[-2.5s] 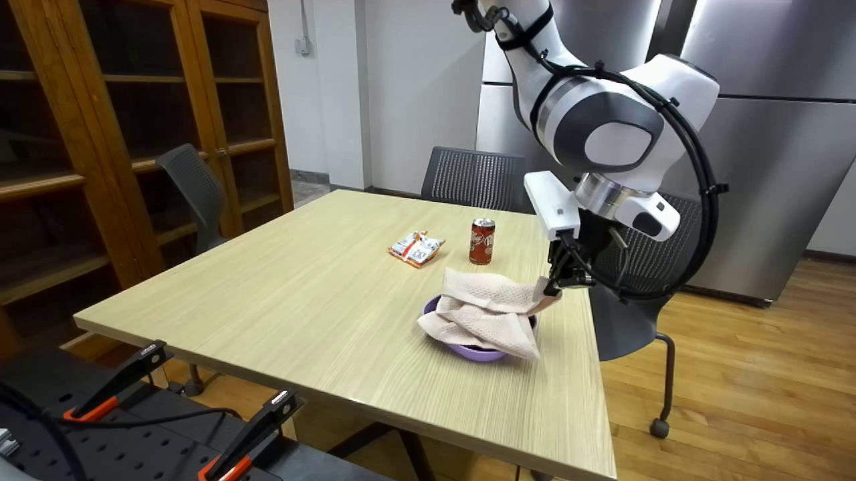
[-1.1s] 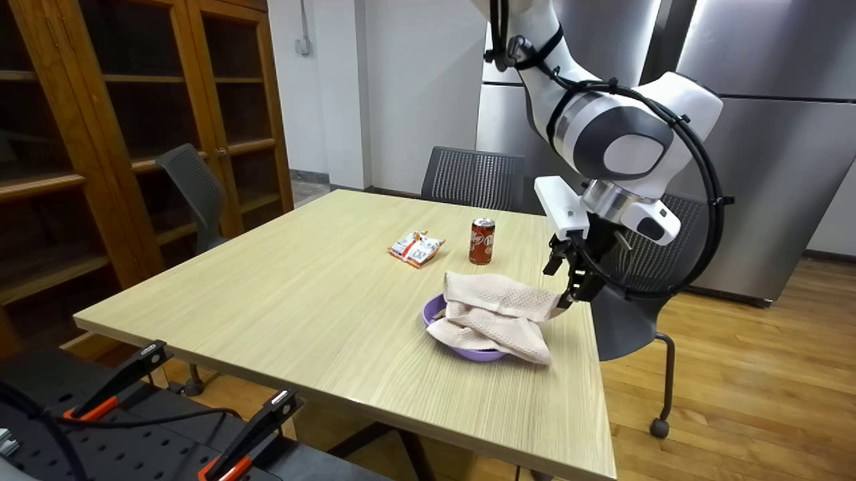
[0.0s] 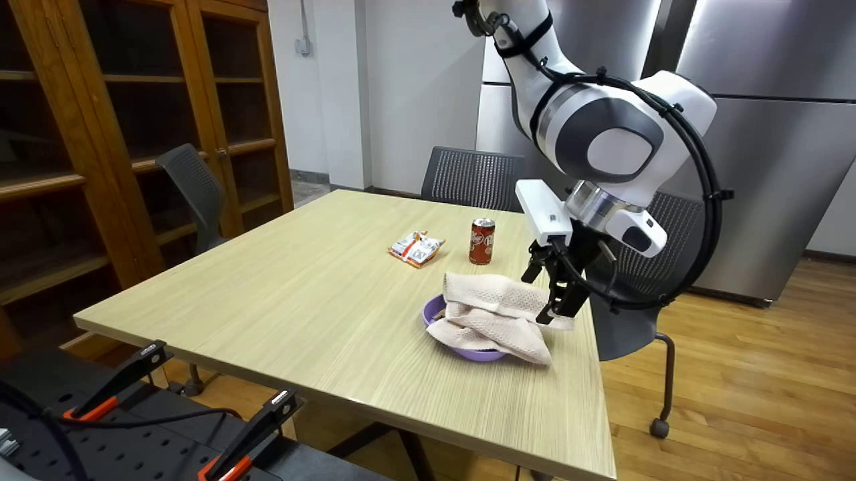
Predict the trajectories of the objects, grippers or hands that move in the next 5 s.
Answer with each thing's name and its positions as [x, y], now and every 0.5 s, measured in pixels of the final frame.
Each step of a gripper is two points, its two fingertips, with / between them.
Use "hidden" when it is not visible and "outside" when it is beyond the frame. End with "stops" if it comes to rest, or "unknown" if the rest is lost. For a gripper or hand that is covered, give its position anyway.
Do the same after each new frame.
pale pink towel: [495, 315] [495, 315] [495, 315] [495, 315] [495, 315] [495, 315] [493, 315] [491, 317] [486, 317] [482, 318] [475, 321]
gripper: [544, 325]/[526, 287] [526, 339]/[505, 300] [514, 353]/[492, 314] [506, 356]/[483, 318] [497, 353]/[483, 328] [487, 341]/[486, 339] [478, 333]/[477, 332] [452, 323]/[452, 322] [440, 320]/[439, 319] [434, 320]/[433, 319] [425, 328]/[424, 327]

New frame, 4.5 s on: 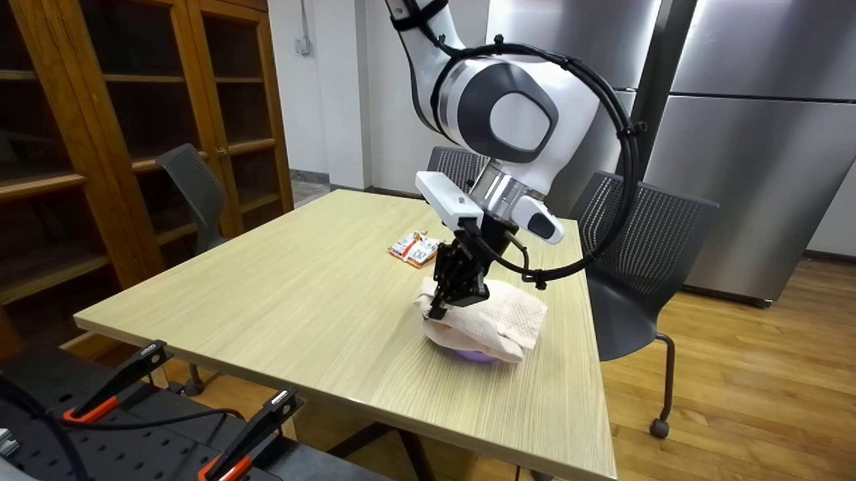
pale pink towel: [483, 318] [475, 321] [468, 329] [461, 338] stops
gripper: [434, 320]/[434, 319] [426, 327]/[425, 326] [424, 346]/[421, 339] [439, 361]/[423, 330] [455, 358]/[432, 318] [483, 364]/[458, 322] [505, 379]/[477, 330] [517, 380]/[488, 330] [533, 372]/[502, 324] [534, 370]/[503, 323] [522, 362]/[505, 336]

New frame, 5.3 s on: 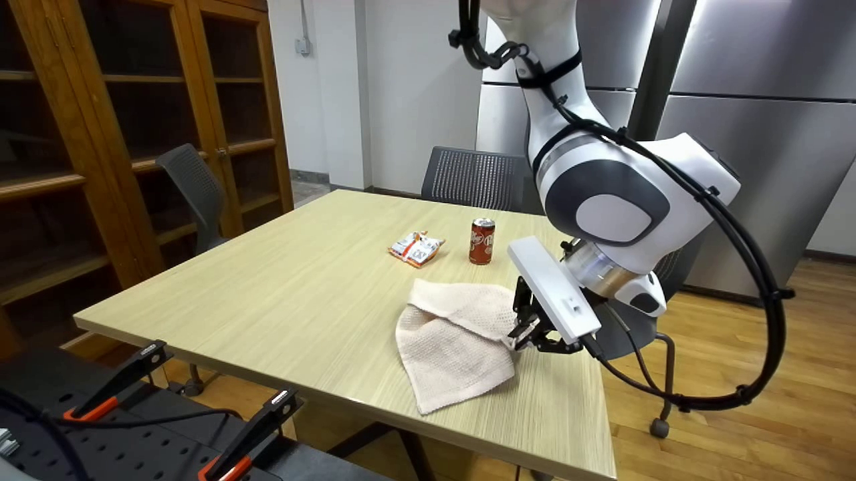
pale pink towel: [459, 339] [459, 338] [457, 337] [459, 335] [461, 334] [463, 332] [466, 330] [468, 329] [472, 330] stops
gripper: [519, 353]/[511, 342] [521, 342]/[520, 340] [521, 318]/[519, 316] [518, 300]/[517, 298] [525, 282]/[524, 280] [537, 264]/[536, 262] [544, 254]/[542, 252] [559, 253]/[557, 251] [565, 259]/[564, 257] [551, 281]/[550, 279] [553, 300]/[552, 298]

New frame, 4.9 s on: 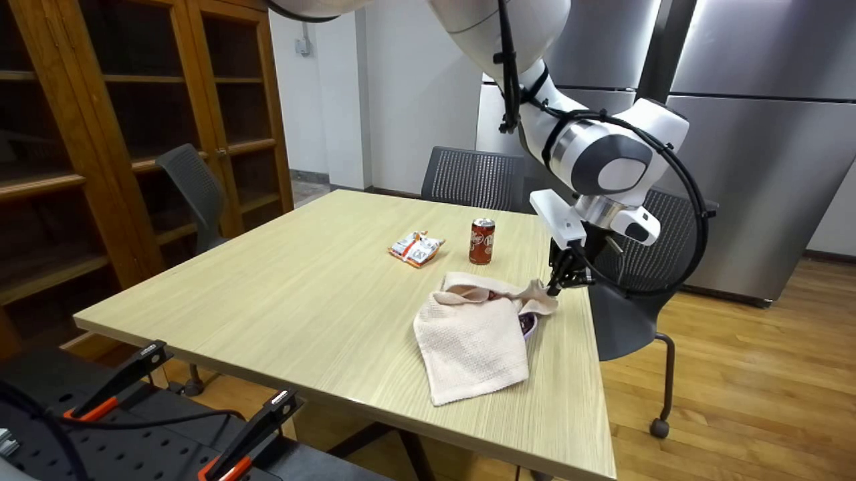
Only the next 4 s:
gripper: [552, 298]/[551, 297] [562, 310]/[551, 293] [575, 316]/[552, 284] [577, 312]/[553, 280] [575, 305]/[548, 272] [558, 298]/[529, 262] [511, 291]/[483, 254] [468, 282]/[436, 248] [460, 280]/[428, 246]

